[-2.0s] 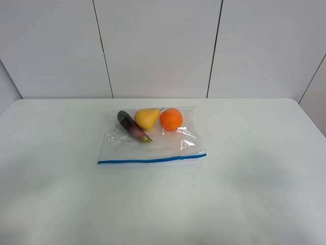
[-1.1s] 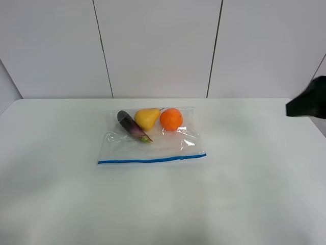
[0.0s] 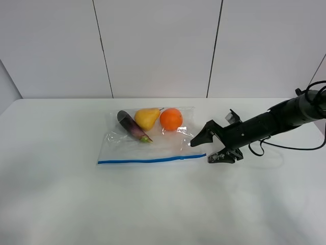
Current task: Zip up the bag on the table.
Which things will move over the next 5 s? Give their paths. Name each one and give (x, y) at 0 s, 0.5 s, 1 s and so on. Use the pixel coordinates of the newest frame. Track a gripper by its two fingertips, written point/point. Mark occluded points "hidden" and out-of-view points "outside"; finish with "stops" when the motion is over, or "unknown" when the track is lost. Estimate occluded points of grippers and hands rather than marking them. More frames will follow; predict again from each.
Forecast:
clear zip bag with blue zipper and produce inside: (152, 136) (152, 136) (151, 135) (150, 134) (149, 129) (148, 117) stops
left gripper: outside outside outside outside outside outside outside outside outside (113, 110)/(87, 78) (171, 127)/(150, 98)
right gripper: (191, 145)/(208, 161) (182, 149)/(198, 160) (186, 152)/(195, 158) (186, 151)/(191, 155) (185, 141)/(187, 144) (180, 115)/(182, 118) stops

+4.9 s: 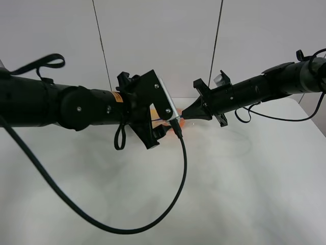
clear zip bag with blue zipper and produce inside: (148, 117) (148, 117) (148, 117) (149, 117) (151, 115) stops
left gripper: (171, 127)/(149, 97) (172, 129)/(156, 103) (169, 124)/(163, 112) (166, 118)/(165, 117) (160, 115)/(159, 114) (147, 112)/(146, 110) (124, 106)/(123, 104) (108, 102)/(107, 100) (101, 100)/(100, 99) (96, 107)/(92, 101) (78, 107)/(63, 95)

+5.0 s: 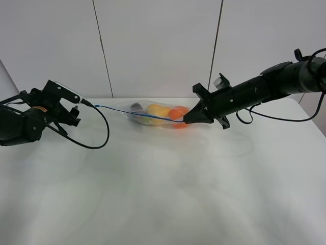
clear zip bag with blue zipper and produce inside: (152, 114) (152, 114) (152, 114) (152, 114) (152, 114) (152, 114) (152, 114) (152, 114) (152, 114) (152, 116) (155, 126)
left gripper: (78, 107)/(63, 95) (80, 111)/(57, 105) (80, 117)/(50, 117) (76, 127)/(42, 131) (65, 139)/(27, 143) (33, 189)/(0, 192) (14, 230)/(0, 237) outside outside outside outside
right gripper: (183, 119)/(185, 122) (183, 119)/(185, 122) (183, 119)/(185, 122) (183, 119)/(185, 122) (183, 119)/(185, 122) (183, 119)/(185, 122) (183, 119)/(185, 123) (183, 120)/(185, 123) (183, 120)/(186, 123) (181, 118)/(191, 128) (205, 116)/(232, 122)

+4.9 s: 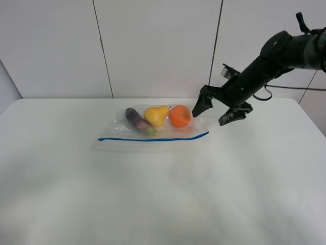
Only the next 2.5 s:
clear zip bag with blue zipper and produce inside: (155, 124) (155, 133) stops
right gripper: (194, 116)/(220, 125) (239, 114)/(271, 114) (250, 112)/(285, 113) (277, 163)/(316, 164) (304, 196)/(325, 201) (317, 207)/(325, 214)

